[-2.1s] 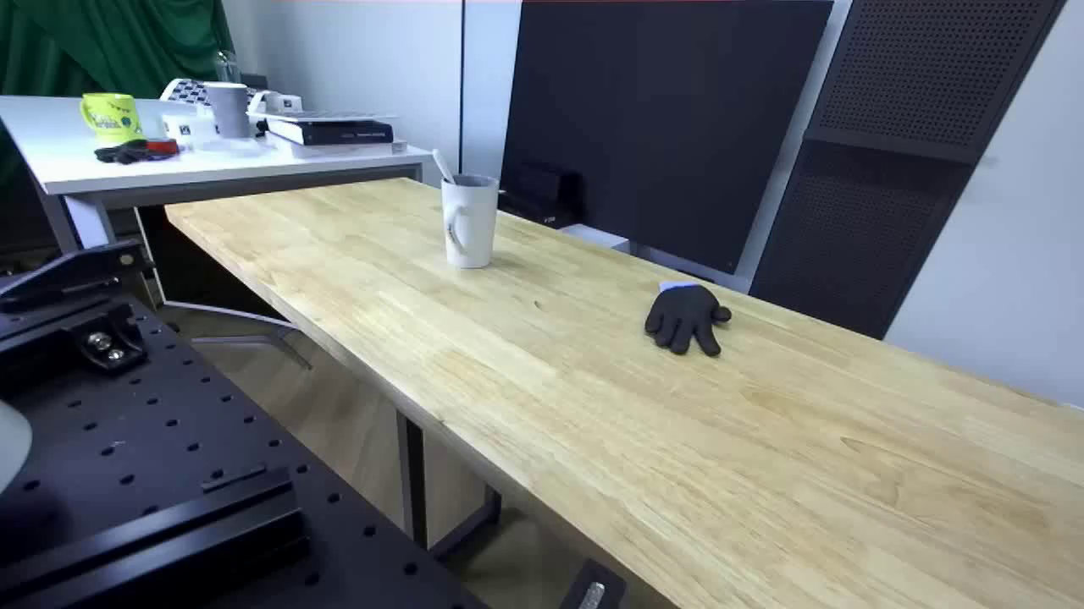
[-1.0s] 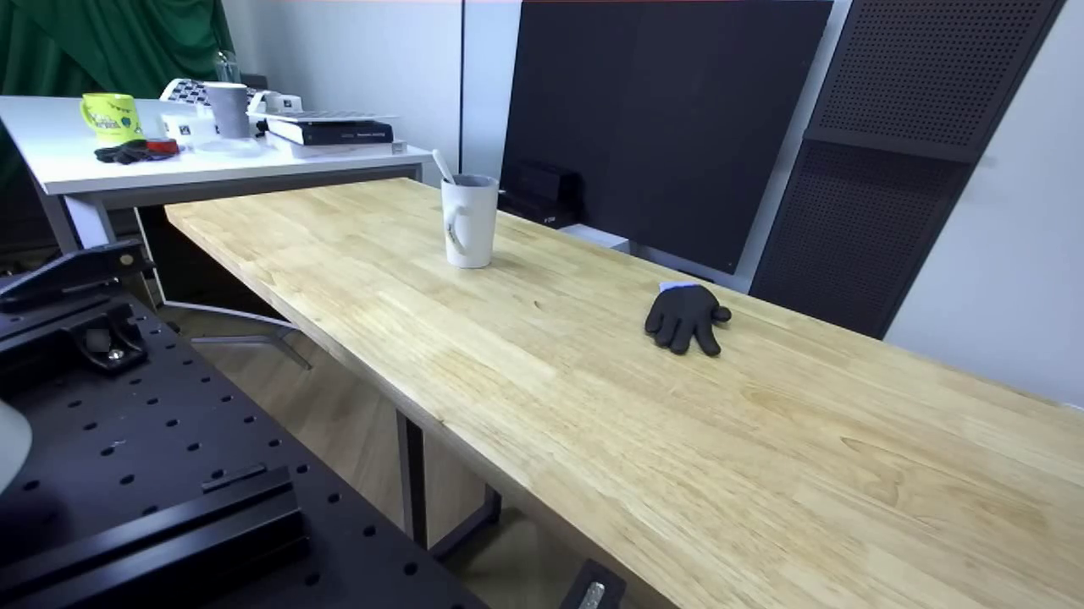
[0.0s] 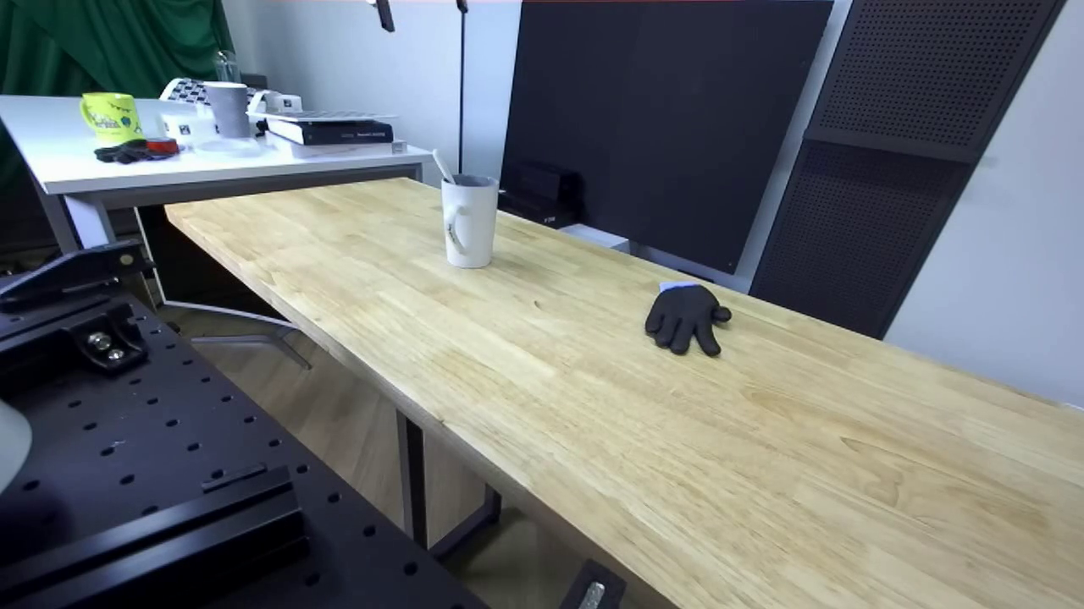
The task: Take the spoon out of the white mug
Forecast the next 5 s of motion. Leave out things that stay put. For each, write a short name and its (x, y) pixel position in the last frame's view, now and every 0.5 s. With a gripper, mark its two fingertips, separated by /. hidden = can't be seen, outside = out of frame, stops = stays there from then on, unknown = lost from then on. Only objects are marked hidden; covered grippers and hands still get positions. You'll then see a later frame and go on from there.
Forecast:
gripper: (460, 12)/(393, 30) (460, 57)/(398, 74) (460, 62)/(398, 79) (479, 68)/(420, 93) (488, 90)/(432, 116) (481, 115)/(426, 138) (476, 124)/(422, 147) (479, 133)/(426, 155) (478, 141)/(426, 163) (475, 155)/(435, 172) (472, 158)/(434, 173)

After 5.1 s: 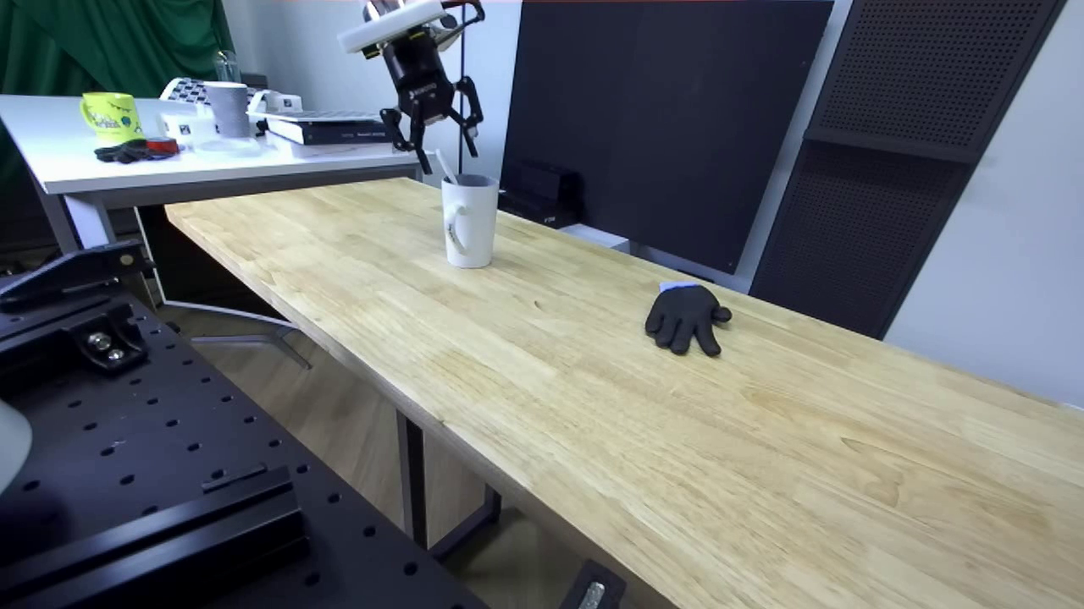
white-handled metal spoon: (459, 196) (459, 196) (461, 195) (468, 178) (481, 111) (474, 63) (440, 77) (410, 123) (387, 153) (373, 157) (367, 155)
gripper: (472, 157)/(432, 173) (468, 157)/(425, 172) (455, 168)/(438, 173) (460, 155)/(452, 158) (468, 76)/(460, 80) outside/(452, 4) (431, 42)/(423, 45) (406, 102)/(398, 102) (392, 131)/(384, 129) (386, 134)/(377, 131) (379, 106)/(370, 102)

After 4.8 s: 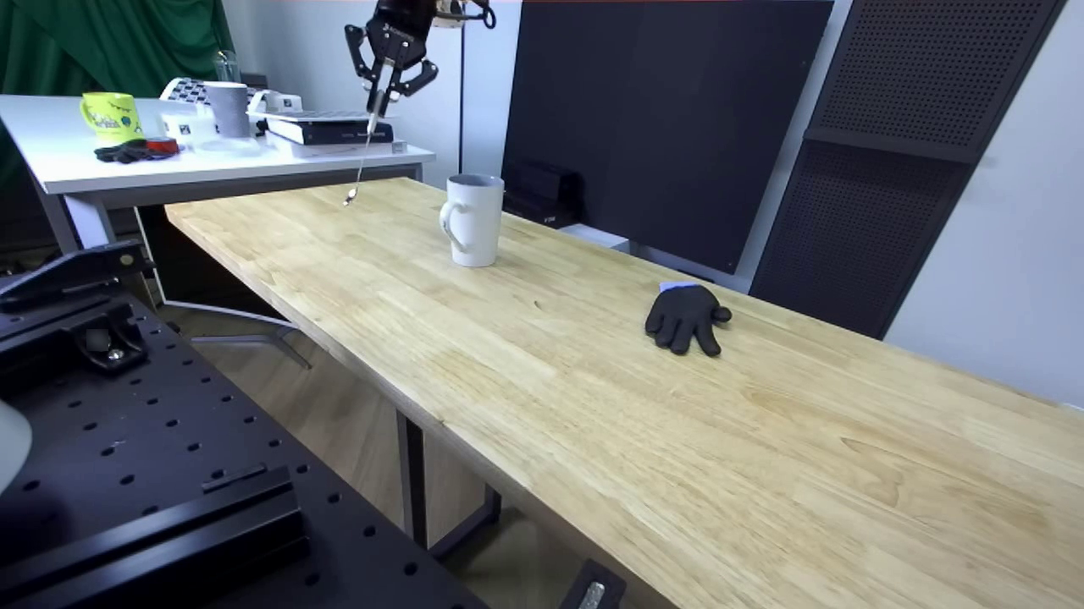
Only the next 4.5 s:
white-handled metal spoon: (364, 154) (371, 156) (384, 182) (394, 200) (399, 209) (409, 216) (418, 223) (426, 229) (432, 232) (438, 235)
gripper: (381, 117)/(372, 113) (385, 112)/(376, 108) (395, 146)/(386, 143) (405, 169)/(396, 167) (408, 177)/(400, 175) (412, 183)/(404, 181) (422, 207)/(415, 207) (432, 211)/(425, 211) (439, 208)/(420, 208) (454, 179)/(412, 181)

